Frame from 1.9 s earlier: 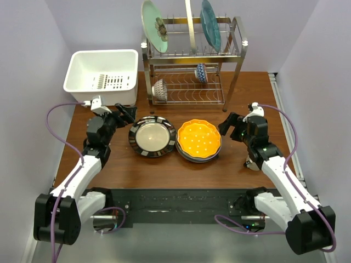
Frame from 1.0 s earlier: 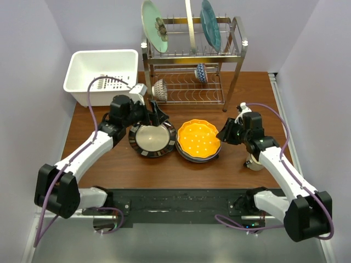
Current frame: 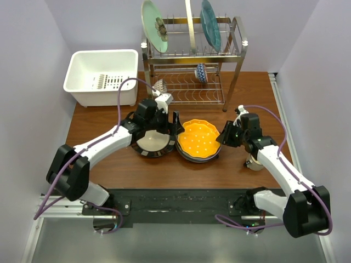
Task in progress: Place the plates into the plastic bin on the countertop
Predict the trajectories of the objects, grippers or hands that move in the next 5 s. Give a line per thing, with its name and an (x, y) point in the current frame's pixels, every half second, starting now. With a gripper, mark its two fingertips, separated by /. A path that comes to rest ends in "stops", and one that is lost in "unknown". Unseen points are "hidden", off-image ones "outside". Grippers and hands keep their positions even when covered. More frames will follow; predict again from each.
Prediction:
robot's left gripper: (170, 126)/(184, 130) (173, 129)/(185, 133) (175, 131)/(185, 134) (177, 132)/(183, 134) (178, 133)/(180, 134) (179, 133)/(184, 135) (181, 133)/(187, 135) (179, 132)/(184, 134) (180, 128)/(185, 130) (184, 126)/(186, 126) (183, 124)/(185, 125)
robot's right gripper: (217, 139)/(221, 140) (217, 142)/(220, 142) (217, 142)/(218, 142) (216, 142)/(216, 142) (215, 142)/(216, 142) (215, 141)/(216, 141) (216, 140)/(216, 140) (214, 141)/(214, 141) (211, 142)/(212, 142) (209, 143)/(209, 143) (207, 145)/(208, 145)

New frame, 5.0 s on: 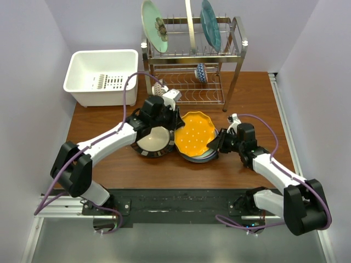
orange polka-dot plate: (194, 134) (191, 134) (186, 138) (180, 134) (167, 125) (151, 117) (133, 103) (125, 93) (118, 82) (112, 73) (109, 67)
robot's left gripper: (183, 124)/(185, 125) (178, 124)/(180, 124) (173, 126)/(175, 126) (166, 122)/(168, 122) (153, 114)/(155, 114) (135, 108)/(137, 108) (114, 97)/(116, 97) (106, 91)/(108, 89) (99, 80)/(101, 79) (92, 74)/(94, 73) (91, 68)/(93, 66)
robot's right gripper: (206, 145)/(208, 145) (203, 141)/(209, 141) (201, 137)/(210, 135) (202, 136)/(211, 134) (201, 138)/(210, 136) (202, 142)/(210, 139) (202, 144)/(211, 142) (202, 146)/(211, 144) (201, 147)/(210, 146) stops

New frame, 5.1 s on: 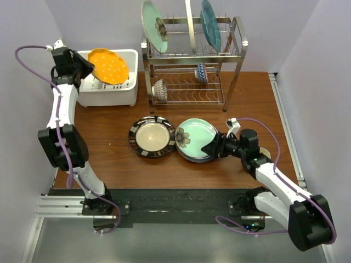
orange polka-dot plate: (108, 66) (107, 65) (110, 73) (113, 78) (114, 81) (116, 82) stops
robot's left gripper: (90, 67)/(92, 65) (90, 65)/(92, 63) (93, 72)/(95, 70) (98, 79)/(100, 78) (97, 80)/(104, 75) (93, 81)/(102, 74) (84, 59)/(99, 51) (96, 67)/(111, 60) (113, 90)/(128, 86) (126, 105)/(141, 103) (148, 114)/(162, 116)
robot's right gripper: (201, 149)/(211, 147) (201, 149)/(210, 147) (201, 149)/(210, 147) (201, 149)/(211, 147) (201, 149)/(211, 148) (201, 149)/(210, 147) (201, 149)/(210, 147) (203, 147)/(214, 146) (207, 143)/(218, 144) (209, 143)/(220, 143) (209, 142)/(220, 143)

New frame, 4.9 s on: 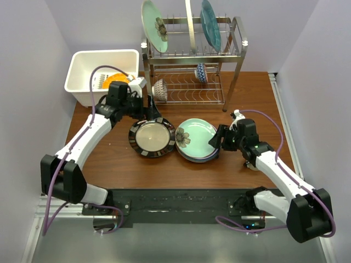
mint green flower plate: (196, 139) (196, 139) (196, 139) (196, 139) (195, 139) (195, 139) (193, 139) (191, 138) (190, 137) (188, 136) (185, 134)
robot's left gripper: (147, 114)/(161, 115) (154, 119)/(167, 121) (156, 121)/(169, 123) (159, 124)/(172, 126) (162, 127)/(175, 130) (168, 131)/(179, 134) (173, 136)/(180, 137) (175, 139)/(176, 139) (174, 133)/(174, 133) (172, 131)/(172, 131) (167, 130)/(167, 130)
robot's right gripper: (209, 142)/(220, 144) (208, 138)/(219, 139) (205, 139)/(216, 140) (208, 139)/(219, 140) (207, 138)/(218, 139) (205, 138)/(216, 139) (203, 139)/(213, 139) (202, 141)/(213, 141) (201, 139)/(212, 139) stops

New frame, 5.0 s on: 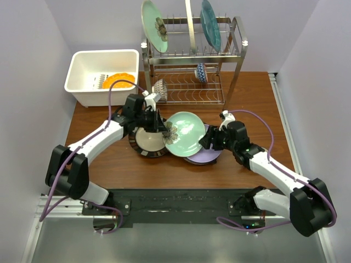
mint green flower plate: (184, 134) (179, 132) (172, 129) (163, 122) (150, 111) (142, 104) (136, 100) (129, 98) (121, 94) (116, 85) (113, 75)
robot's left gripper: (167, 130)/(167, 130) (161, 129)/(161, 129) (156, 126)/(156, 126) (145, 121)/(145, 121) (133, 112)/(133, 112) (121, 105)/(121, 105) (118, 101)/(118, 101) (111, 99)/(111, 99) (103, 97)/(103, 97) (98, 89)/(98, 89) (96, 80)/(96, 80)

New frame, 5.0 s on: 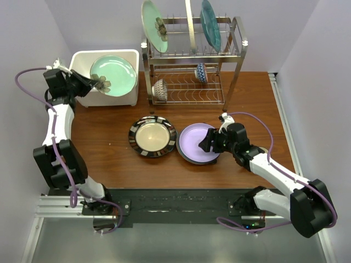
mint green flower plate: (114, 76) (107, 67) (103, 71) (108, 74) (110, 78) (115, 81) (119, 82) stops
robot's left gripper: (96, 81)/(96, 81) (91, 73)/(91, 73) (88, 77)/(88, 77) (95, 78)/(95, 78) (97, 80)/(98, 79) (93, 76)/(99, 70) (97, 76)/(104, 69) (98, 71)/(108, 63) (124, 90)/(135, 86) (150, 106)/(160, 105) (163, 119)/(173, 120)
robot's right gripper: (199, 145)/(210, 144) (199, 144)/(210, 143) (200, 147)/(211, 146) (201, 147)/(212, 146) (201, 147)/(212, 146) (201, 147)/(212, 146) (201, 148)/(212, 147) (200, 142)/(212, 141) (210, 143)/(223, 143) (215, 145)/(228, 146) (215, 146)/(221, 147)

